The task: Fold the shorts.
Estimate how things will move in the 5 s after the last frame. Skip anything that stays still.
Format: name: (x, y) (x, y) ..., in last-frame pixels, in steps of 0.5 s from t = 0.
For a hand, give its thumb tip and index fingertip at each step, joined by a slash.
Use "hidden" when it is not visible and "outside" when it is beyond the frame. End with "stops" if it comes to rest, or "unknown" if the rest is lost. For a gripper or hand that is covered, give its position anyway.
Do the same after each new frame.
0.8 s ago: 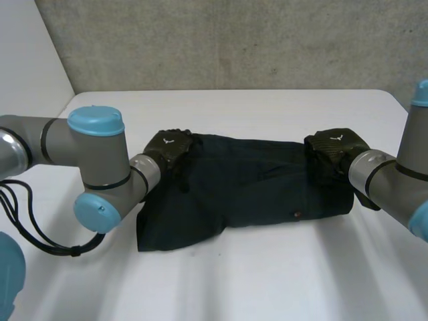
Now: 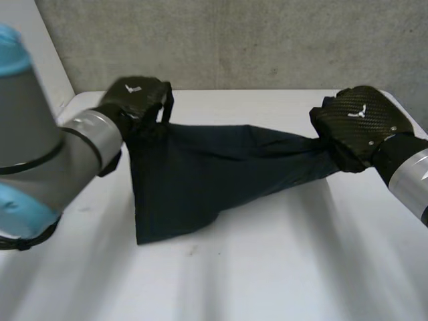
dark shorts: (215, 172) (231, 166) (239, 167) (236, 173) (245, 175) (263, 179) (270, 181) (274, 183) (267, 184) (254, 188) (242, 193)
left robot hand: (155, 139)/(165, 122) (168, 132)/(176, 109) (177, 132)/(187, 91) (174, 149)/(187, 91) (167, 166)/(177, 109) (164, 163)/(168, 96) (161, 157)/(164, 89) (167, 161)/(171, 92) (171, 168)/(175, 103) (179, 183)/(183, 126) (188, 198)/(192, 149)
right robot hand: (330, 153)/(317, 133) (314, 140)/(303, 120) (308, 136)/(292, 111) (314, 160)/(298, 130) (330, 171)/(323, 145) (295, 172)/(277, 145) (270, 197)/(244, 167) (360, 175)/(350, 149) (349, 177)/(342, 149) (320, 183)/(310, 150) (291, 189)/(278, 152)

